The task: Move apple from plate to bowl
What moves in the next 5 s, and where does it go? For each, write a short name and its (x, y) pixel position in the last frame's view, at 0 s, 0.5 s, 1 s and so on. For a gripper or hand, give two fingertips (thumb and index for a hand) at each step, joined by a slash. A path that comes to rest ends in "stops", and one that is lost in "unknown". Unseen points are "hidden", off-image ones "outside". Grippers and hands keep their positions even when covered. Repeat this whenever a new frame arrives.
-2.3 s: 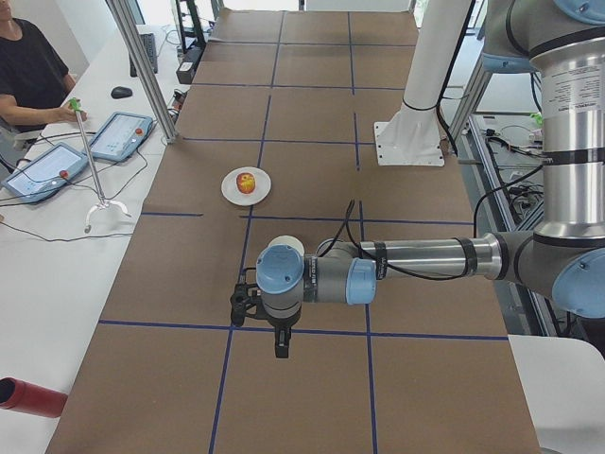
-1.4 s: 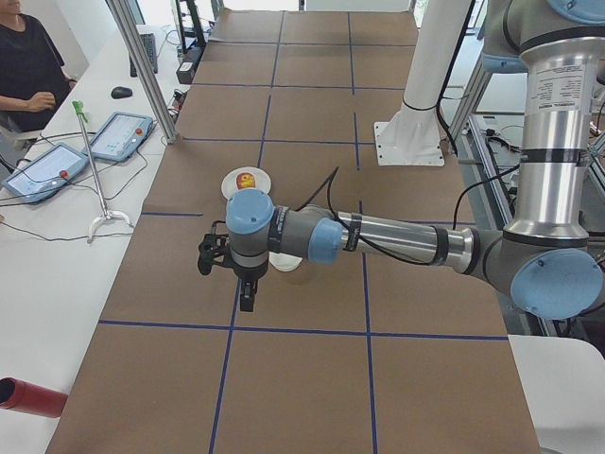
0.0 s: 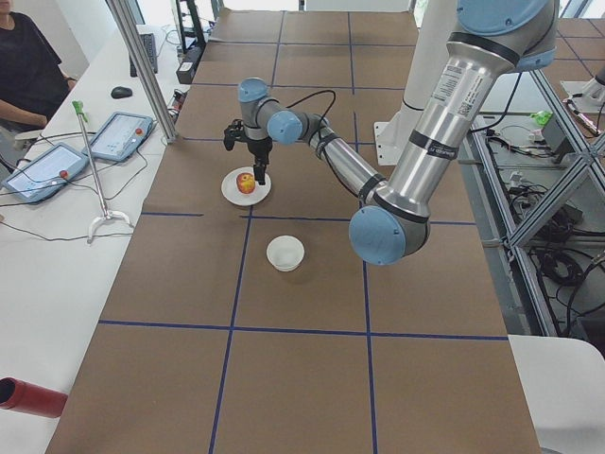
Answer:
red-yellow apple: (246, 183) (246, 183) (246, 183) (246, 183) (246, 183) (245, 182) (243, 181) (244, 180) (250, 181) (262, 206) (275, 232)
human hand: (44, 117)/(46, 123) (43, 117)/(46, 123) (42, 117)/(45, 124) (50, 111)/(53, 117) (60, 105)/(62, 110) outside outside outside outside outside outside
robot's left gripper: (260, 185)/(264, 165) (257, 180)/(262, 162) (247, 183)/(251, 165) (244, 189)/(248, 172) (242, 188)/(246, 171) (244, 191)/(248, 174) (246, 193)/(249, 177) (239, 185)/(242, 172) (253, 195)/(258, 181) (275, 235)/(280, 218) (281, 254)/(285, 237)

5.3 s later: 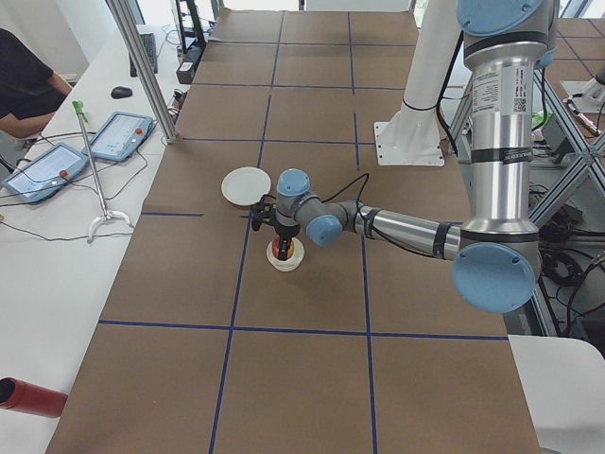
robot's left gripper: (282, 258)/(285, 241) (282, 259)/(286, 242) (282, 259)/(286, 236) (276, 249)/(284, 227) (236, 246)/(250, 224) (240, 298)/(251, 268) (272, 337)/(277, 302) (280, 344)/(285, 309) stops

